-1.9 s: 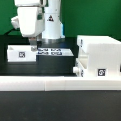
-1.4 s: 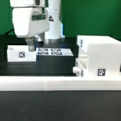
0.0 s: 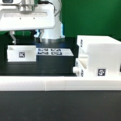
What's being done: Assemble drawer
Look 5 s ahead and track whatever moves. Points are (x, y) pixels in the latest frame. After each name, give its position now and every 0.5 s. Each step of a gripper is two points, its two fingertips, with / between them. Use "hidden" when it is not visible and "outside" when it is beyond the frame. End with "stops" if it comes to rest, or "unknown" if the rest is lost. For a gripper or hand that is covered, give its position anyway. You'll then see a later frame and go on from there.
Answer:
white drawer with knob: (22, 53) (22, 53) (22, 53) (22, 53) (22, 53) (22, 53) (23, 54) (37, 49) (43, 49) (49, 49) (53, 50)
gripper: (18, 45)/(36, 43) (24, 44)/(41, 43) (25, 44)/(42, 43) (27, 48)/(43, 46) (26, 56)/(42, 54) (30, 56)/(39, 55) (34, 55)/(35, 55) (45, 52)/(46, 52) (60, 46)/(61, 46) (57, 49)/(58, 48) (55, 49)/(56, 49)

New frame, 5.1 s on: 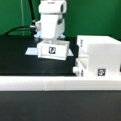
white drawer with knob: (54, 50) (55, 51) (57, 53) (62, 54) (66, 55) (68, 56) (70, 56) stops
gripper: (55, 49)/(55, 49) (56, 50)/(56, 50) (56, 52)/(56, 51) (62, 54)/(62, 53) (63, 54)/(63, 54) (64, 55)/(64, 54) (66, 55)/(66, 55) (67, 55)/(67, 55) (67, 55)/(67, 55) (66, 55)/(66, 55) (66, 55)/(66, 55)

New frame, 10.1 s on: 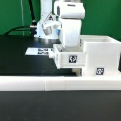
white drawer with knob: (71, 57) (71, 57) (75, 57) (77, 57) (77, 57) (77, 57) (77, 57) (77, 57) (77, 57) (78, 57) (89, 57)
gripper: (64, 55)/(64, 54) (64, 55)/(64, 54) (71, 55)/(70, 54) (70, 55)/(70, 54) (71, 48)/(68, 44) (61, 40)/(58, 36) (53, 48)/(50, 42) (46, 57)/(43, 50) (60, 61)/(56, 54) (59, 62)/(56, 54) (74, 62)/(70, 54)

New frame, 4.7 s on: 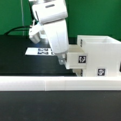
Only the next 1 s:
white drawer with knob: (80, 57) (95, 57) (95, 57)
gripper: (62, 62)/(59, 54) (80, 62)/(75, 54) (71, 63)/(67, 55)

